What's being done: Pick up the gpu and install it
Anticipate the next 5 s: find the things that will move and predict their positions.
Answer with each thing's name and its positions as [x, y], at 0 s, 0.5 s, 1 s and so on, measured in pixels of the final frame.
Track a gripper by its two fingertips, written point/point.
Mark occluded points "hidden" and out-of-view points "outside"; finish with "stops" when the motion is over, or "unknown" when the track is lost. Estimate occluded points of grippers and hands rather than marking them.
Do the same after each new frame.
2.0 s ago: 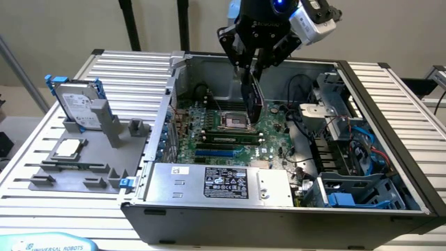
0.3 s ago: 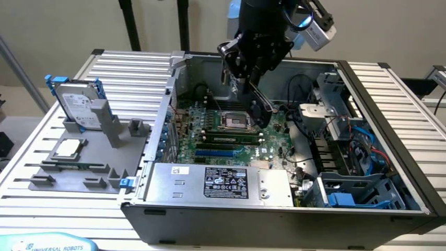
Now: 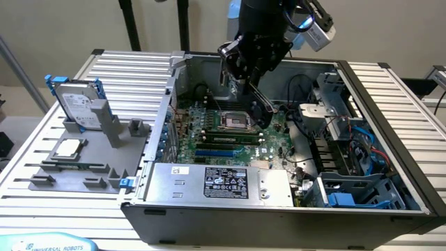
graphics card: [247, 97] [247, 99] [246, 101] [246, 103] [245, 104] [245, 105] [245, 107] [244, 109] [243, 110] stops
black two-finger gripper: [243, 92]/[249, 89] [242, 94]/[249, 91] [242, 97]/[248, 93] [242, 99]/[247, 95] [241, 100]/[246, 96] [241, 102]/[245, 98] [240, 103]/[245, 99] [241, 105]/[245, 101] [243, 107]/[246, 103] stops

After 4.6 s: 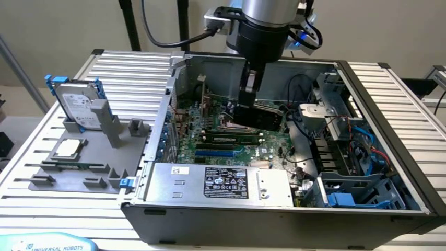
graphics card: [242, 112] [240, 113] [238, 113] [236, 114] [231, 118] [226, 122] [225, 126] [222, 130] [220, 132] stops
black two-finger gripper: [245, 109]/[247, 105] [245, 109]/[247, 105] [245, 110]/[247, 106] [245, 111]/[247, 107] [239, 116]/[241, 112] [233, 121]/[235, 116] [233, 125]/[234, 121] [229, 129]/[230, 125] [224, 132]/[226, 128] [223, 133]/[224, 129] [222, 134]/[223, 130]

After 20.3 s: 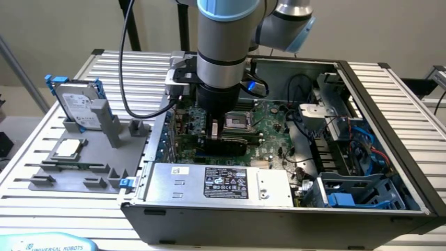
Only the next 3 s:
black two-finger gripper: [213, 146]/[215, 142] [213, 147]/[214, 142] [213, 147]/[214, 142] [213, 148]/[214, 142] [213, 146]/[215, 133] [213, 139]/[216, 123] [213, 131]/[216, 114]

